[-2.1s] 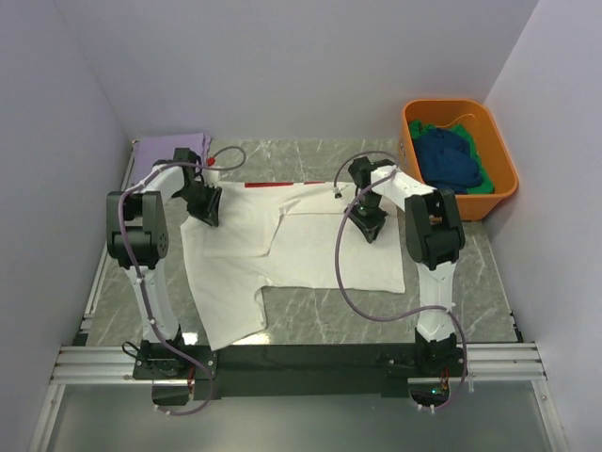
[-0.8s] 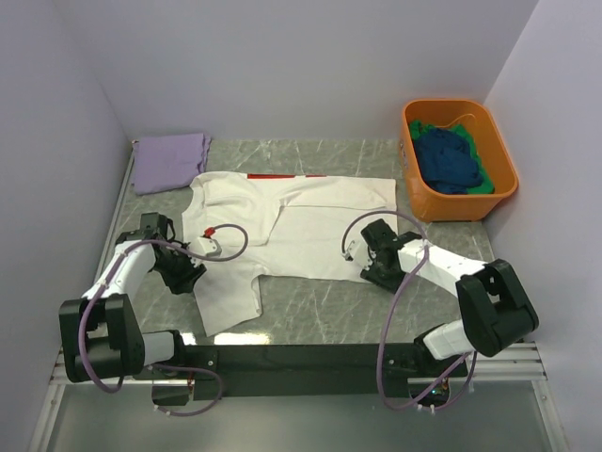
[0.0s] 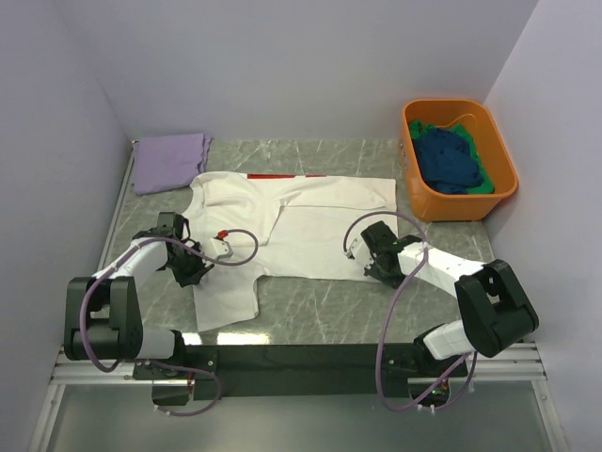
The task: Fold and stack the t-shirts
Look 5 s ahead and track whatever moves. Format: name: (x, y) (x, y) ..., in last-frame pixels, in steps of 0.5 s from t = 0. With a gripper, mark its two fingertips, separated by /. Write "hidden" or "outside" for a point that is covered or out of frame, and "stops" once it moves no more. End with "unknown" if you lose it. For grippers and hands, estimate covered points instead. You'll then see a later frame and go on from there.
white t-shirt with red Coca-Cola print: (278, 236) (278, 236) (278, 236) (277, 247) (280, 238) (281, 225) (281, 222) (281, 222) (286, 240) (289, 247) (289, 248)
robot's left gripper: (197, 279)/(198, 283) (197, 281)/(197, 281) (197, 283)/(197, 283) (190, 290)/(190, 290) (189, 260)/(189, 260) (194, 215)/(194, 215) (192, 215)/(196, 218) (192, 227)/(196, 228) (189, 259)/(192, 260) (212, 255)/(215, 264) (235, 297)/(235, 307)
robot's right gripper: (396, 282)/(398, 280) (395, 284)/(399, 277) (395, 285)/(395, 285) (399, 290)/(399, 290) (401, 255)/(401, 255) (394, 216)/(394, 216) (390, 219)/(398, 207) (377, 233)/(379, 231) (383, 251)/(385, 249) (378, 260)/(385, 252) (386, 256)/(395, 249)

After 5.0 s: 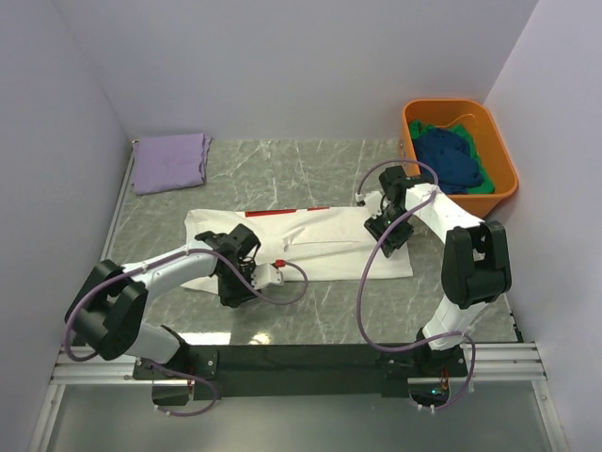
robot's left gripper: (235, 297)/(236, 307) (237, 292)/(237, 292) (247, 218)/(247, 218) (250, 203)/(252, 208) (209, 188)/(214, 192) (204, 211)/(209, 212) stops
robot's right gripper: (387, 256)/(395, 249) (388, 257)/(397, 250) (387, 252)/(395, 246) (381, 251)/(389, 246) (339, 206)/(346, 201) (266, 197)/(272, 191) (253, 210)/(261, 205) (250, 209)/(258, 204) (254, 206)/(254, 206) (262, 197)/(262, 197) (249, 204)/(259, 200)

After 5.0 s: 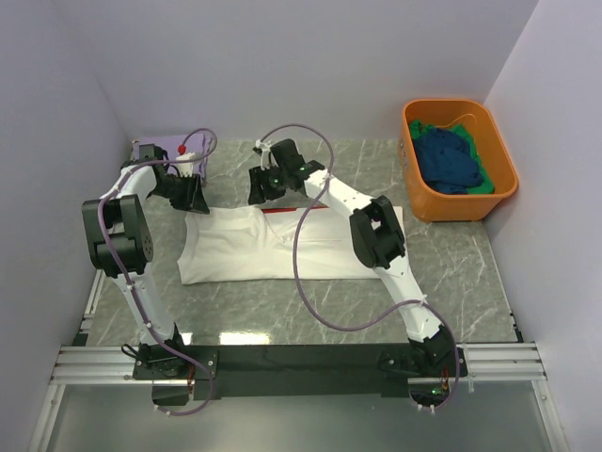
robot's left gripper: (203, 211)/(209, 211) (203, 211)/(209, 212) (203, 211)/(209, 211) (202, 209)/(208, 209) (206, 205)/(211, 205) (213, 208)/(219, 208) (213, 199)/(219, 200) (216, 204)/(220, 204) (219, 193)/(219, 193) (224, 194)/(224, 194) (236, 186)/(236, 186)
robot's right gripper: (249, 204)/(259, 200) (254, 205)/(258, 204) (254, 210)/(259, 208) (257, 209)/(257, 209) (266, 205)/(266, 205) (266, 205)/(266, 205) (266, 205)/(266, 205) (266, 205)/(266, 205) (267, 202)/(267, 202) (271, 197)/(271, 197) (272, 201)/(278, 200)

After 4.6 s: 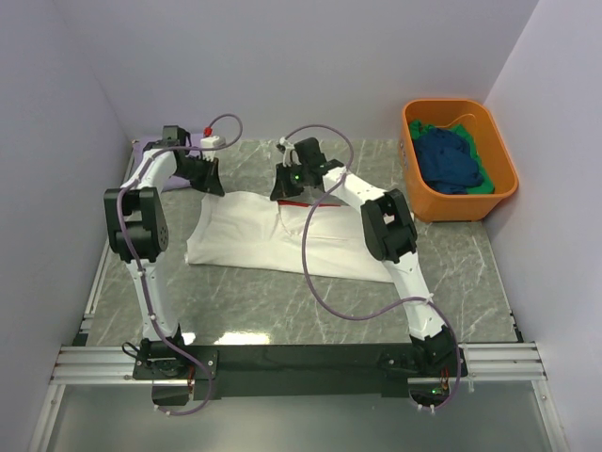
white t-shirt with red Coca-Cola print: (300, 237) (301, 237) (301, 239) (303, 240) (303, 240) (303, 241) (311, 244) (319, 241) (321, 242) (312, 242) (307, 233)
robot's left gripper: (225, 194)/(225, 194) (237, 186)/(237, 186) (245, 223)/(245, 223) (234, 250)/(235, 251) (228, 223)/(231, 225) (229, 236)/(230, 236) (238, 235)/(238, 235) (275, 183)/(278, 185) (255, 183)/(258, 184) (269, 221)/(271, 222) (275, 192)/(277, 193)
robot's right gripper: (272, 199)/(272, 199) (272, 201)/(279, 200) (285, 181)/(301, 179) (301, 200)/(317, 196) (340, 215)/(348, 211) (363, 250)/(367, 248) (359, 286)/(362, 284) (369, 271)/(372, 269) (362, 291)/(363, 290) (330, 300)/(332, 298) (338, 282)/(340, 280)

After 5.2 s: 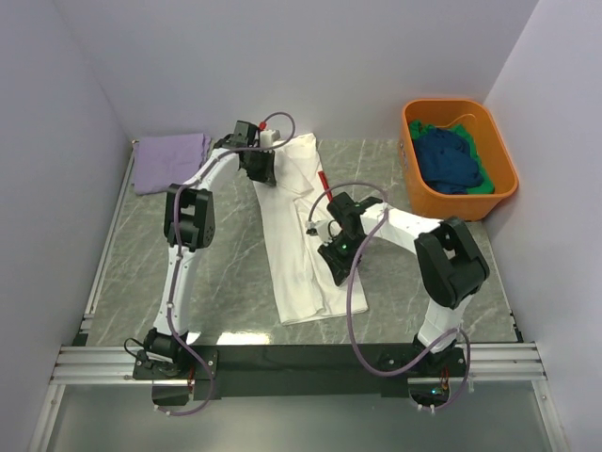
white t-shirt with red Coca-Cola print: (306, 230) (300, 229) (292, 227) (292, 227) (292, 227) (292, 227) (292, 227) (292, 226) (291, 229) (290, 220) (289, 207)
robot's left gripper: (273, 184)/(275, 184) (259, 185)/(263, 186) (265, 203)/(268, 203) (256, 199)/(264, 201) (230, 234)/(240, 253) (251, 296)/(249, 314) (257, 301)/(253, 316) (262, 307)/(262, 308) (260, 311)/(260, 311) (258, 282)/(258, 282) (259, 232)/(259, 232)
robot's right gripper: (337, 284)/(339, 282) (319, 291)/(320, 290) (310, 289)/(313, 286) (316, 270)/(322, 261) (339, 293)/(341, 271) (336, 325)/(331, 307) (329, 317)/(327, 311) (327, 312)/(327, 312) (330, 313)/(330, 313) (329, 282)/(329, 282) (322, 234)/(322, 234)

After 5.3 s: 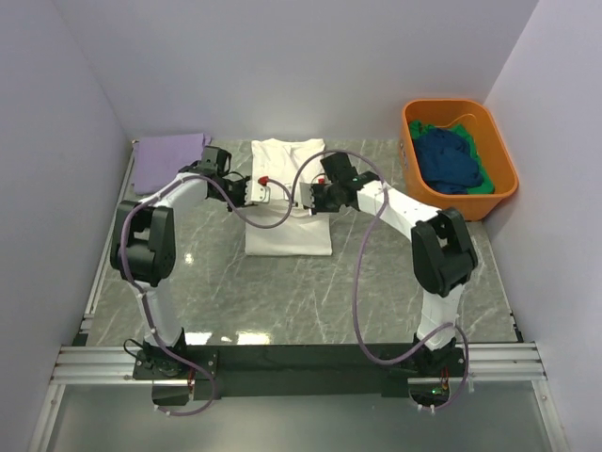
white t-shirt with red Coca-Cola print: (289, 198) (288, 197) (288, 197) (288, 197) (288, 198) (287, 213) (286, 249) (286, 263) (283, 252) (285, 242) (294, 246)
robot's left gripper: (258, 205)/(258, 205) (257, 192)/(257, 203) (248, 212)/(250, 230) (255, 236)/(255, 253) (255, 249)/(255, 251) (251, 260)/(251, 260) (243, 294)/(243, 294) (244, 267)/(244, 267) (255, 212)/(255, 212) (262, 210)/(262, 210) (261, 224)/(261, 224)
robot's right gripper: (317, 205)/(317, 205) (320, 208)/(320, 195) (322, 234)/(322, 220) (317, 259)/(316, 245) (317, 251)/(317, 251) (321, 257)/(321, 257) (327, 295)/(327, 295) (329, 271)/(329, 271) (323, 229)/(323, 229) (322, 223)/(322, 223) (323, 215)/(324, 211)

